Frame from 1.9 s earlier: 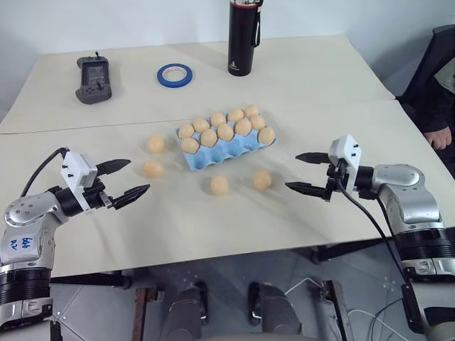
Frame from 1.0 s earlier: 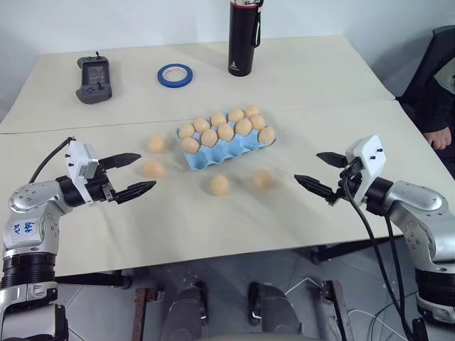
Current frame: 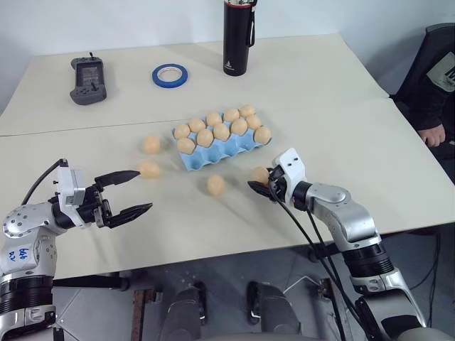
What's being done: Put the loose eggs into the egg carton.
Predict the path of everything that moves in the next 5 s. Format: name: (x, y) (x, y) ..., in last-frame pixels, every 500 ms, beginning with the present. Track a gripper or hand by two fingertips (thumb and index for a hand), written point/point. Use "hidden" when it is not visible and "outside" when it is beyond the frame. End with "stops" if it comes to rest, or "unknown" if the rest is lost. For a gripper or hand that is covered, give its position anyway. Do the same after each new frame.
light brown egg: (260, 176) (254, 158) (241, 141) (240, 137) (242, 138) (242, 138) (242, 138) (243, 138) (241, 138) (239, 138) (232, 137)
light brown egg: (215, 185) (214, 185) (210, 184) (210, 184) (211, 184) (212, 184) (212, 184) (212, 184) (210, 184) (207, 184) (189, 183)
light brown egg: (149, 170) (146, 170) (142, 171) (141, 170) (143, 169) (144, 169) (144, 169) (144, 169) (142, 170) (140, 170) (134, 172)
light brown egg: (151, 145) (148, 145) (144, 146) (144, 145) (146, 144) (146, 143) (146, 143) (147, 143) (145, 144) (143, 145) (136, 146)
left gripper: (140, 173)/(153, 204) (136, 168)/(151, 199) (134, 165)/(151, 195) (128, 166)/(146, 195) (122, 167)/(141, 195) (121, 166)/(141, 194) (120, 166)/(141, 193) (114, 162)/(138, 185) (117, 170)/(139, 196) (112, 180)/(133, 208) (109, 180)/(130, 208)
right gripper: (266, 169)/(247, 182) (260, 149)/(242, 162) (247, 126)/(228, 145) (261, 144)/(245, 167) (274, 165)/(262, 192) (262, 158)/(248, 183) (264, 162)/(250, 187) (276, 157)/(258, 179) (250, 165)/(235, 190) (213, 171)/(198, 196) (201, 176)/(190, 195)
human hand: (444, 139)/(438, 146) (440, 136)/(433, 143) (434, 133)/(428, 139) (434, 134)/(428, 140) (437, 135)/(430, 142) (438, 135)/(432, 142) outside (434, 140)/(428, 147) (432, 137)/(425, 144) (429, 135)/(422, 142) (423, 131)/(414, 139)

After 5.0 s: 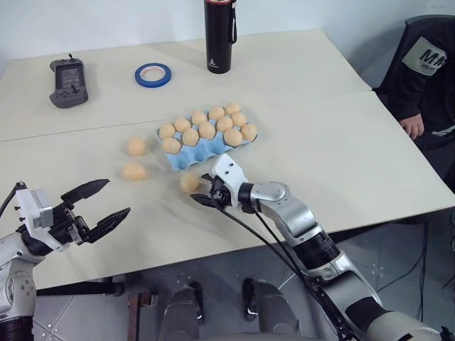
light brown egg: (189, 183) (179, 183) (188, 184) (198, 186) (194, 185) (196, 186) (189, 185) (163, 179) (164, 150) (206, 126) (220, 132)
light brown egg: (136, 146) (132, 147) (132, 147) (136, 146) (138, 146) (139, 145) (140, 145) (141, 144) hidden (145, 143) hidden
left gripper: (109, 180)/(130, 208) (108, 179)/(129, 207) (103, 182)/(126, 209) (129, 178)/(152, 206) (169, 173)/(192, 197) (189, 174)/(210, 193) (186, 173)/(202, 187) (161, 169)/(175, 182) (161, 140)/(175, 155) (203, 115)/(216, 130) (218, 122)/(230, 135)
right gripper: (201, 176)/(190, 195) (193, 180)/(190, 188) (191, 170)/(173, 196) (223, 166)/(208, 190) (262, 172)/(252, 202) (280, 172)/(271, 205) (284, 168)/(274, 200) (291, 162)/(280, 194) (297, 156)/(284, 188) (299, 156)/(283, 187) (306, 160)/(286, 190)

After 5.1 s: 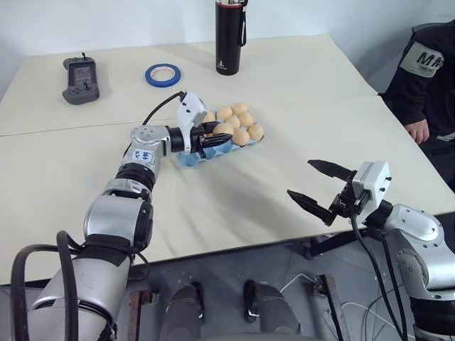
light brown egg: (240, 137) (239, 138) (234, 138) stops
light brown egg: (223, 133) (223, 144) (217, 144) stops
light brown egg: hidden hidden (138, 170) (138, 170) (138, 170) (136, 170) (144, 171) (164, 160) (187, 144) (200, 138) (198, 149)
left gripper: (220, 123)/(232, 136) (220, 118)/(235, 140) (168, 97)/(186, 124) (135, 125)/(157, 147) (109, 143)/(136, 161) (135, 140)/(161, 153) (136, 164)/(161, 175) (157, 153)/(178, 165) (181, 138)/(198, 151) (199, 126)/(218, 145) (192, 113)/(210, 135)
right gripper: (307, 161)/(287, 190) (308, 158)/(287, 188) (306, 157)/(287, 188) (302, 155)/(284, 186) (298, 155)/(282, 185) (295, 151)/(281, 181) (296, 157)/(282, 188) (299, 157)/(284, 187) (302, 159)/(286, 188) (306, 161)/(288, 190) (304, 154)/(287, 184)
human hand: (429, 136)/(421, 143) (428, 136)/(420, 143) (422, 134)/(414, 140) (419, 133)/(411, 139) stops

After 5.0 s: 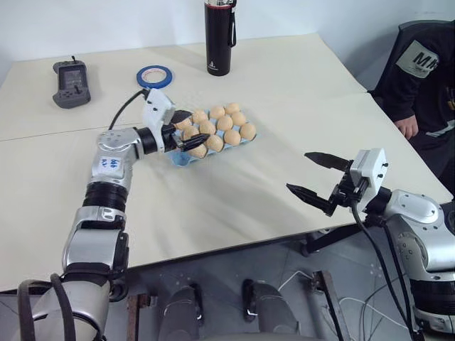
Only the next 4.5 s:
light brown egg: hidden (141, 144) (139, 144) (136, 145) (136, 145) (149, 145) (171, 144) (176, 148) (176, 151) (176, 154)
left gripper: (192, 113)/(210, 135) (116, 144)/(144, 159) (77, 156)/(109, 166) (116, 131)/(143, 139) (128, 138)/(151, 144) (144, 140)/(163, 146) (166, 139)/(184, 148) (159, 146)/(177, 162) (138, 159)/(156, 177) (117, 172)/(136, 192)
right gripper: (304, 154)/(287, 184) (299, 153)/(284, 184) (298, 148)/(285, 178) (299, 154)/(284, 184) (303, 156)/(287, 185) (304, 156)/(287, 185) (304, 157)/(287, 187) (300, 155)/(285, 185) (292, 151)/(280, 182) (284, 147)/(275, 178)

